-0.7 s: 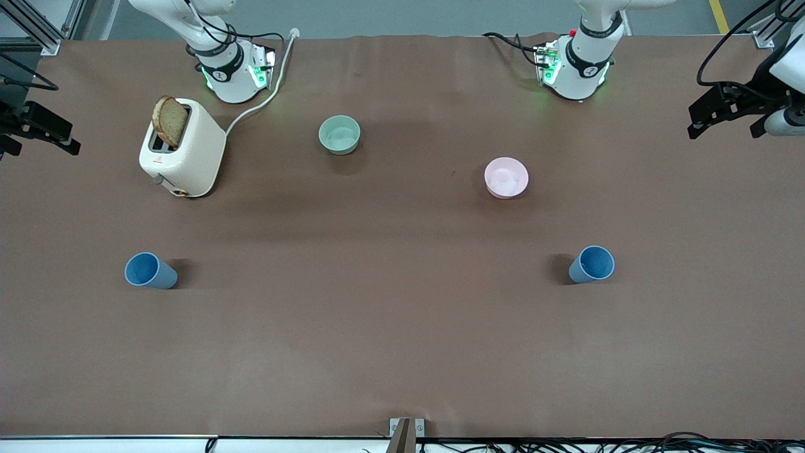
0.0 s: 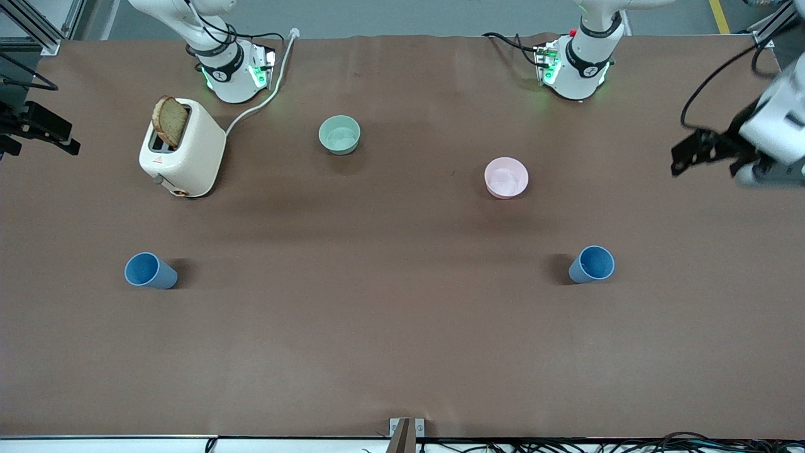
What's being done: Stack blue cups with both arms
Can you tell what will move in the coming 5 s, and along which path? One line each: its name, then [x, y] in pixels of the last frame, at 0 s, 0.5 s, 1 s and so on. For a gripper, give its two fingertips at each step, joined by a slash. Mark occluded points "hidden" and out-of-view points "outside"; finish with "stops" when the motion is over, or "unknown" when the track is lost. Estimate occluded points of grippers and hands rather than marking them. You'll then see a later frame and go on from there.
blue cup: [591, 264] [591, 264] [591, 264] [549, 256] [478, 241] [423, 235] [403, 238] stops
blue cup: [150, 271] [150, 271] [150, 271] [150, 271] [150, 271] [150, 271] [147, 270] [173, 259] [244, 236] [304, 228] [363, 220]
robot's left gripper: [676, 172]/[730, 172] [632, 252]/[673, 253] [600, 268]/[626, 270] [604, 270]/[605, 270] [503, 247]/[505, 247] [430, 233]/[432, 233] [409, 242]/[419, 238] [487, 267]/[525, 250] [657, 220]/[713, 213] [681, 172]/[742, 170] [687, 159]/[746, 158]
robot's right gripper: [22, 152]/[76, 152] [22, 153]/[76, 152] [30, 203]/[79, 205] [75, 261]/[113, 263] [98, 270]/[129, 272] [127, 269]/[146, 269] [139, 272]/[140, 272] [133, 259]/[134, 259] [235, 231]/[237, 232] [334, 203]/[336, 203] [380, 205]/[382, 205]

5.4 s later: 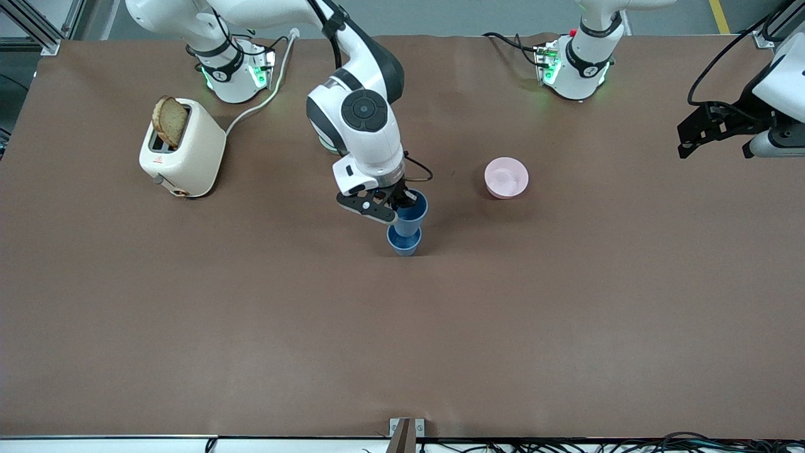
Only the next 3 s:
blue cup: [409, 214] [407, 222] [405, 231] stops
robot's right gripper: [393, 207]/[395, 207] [395, 211]/[396, 211] [385, 211]/[403, 218] [291, 221]/[331, 233] [127, 196]/[173, 207] outside/[50, 169] [0, 147]/[52, 150]

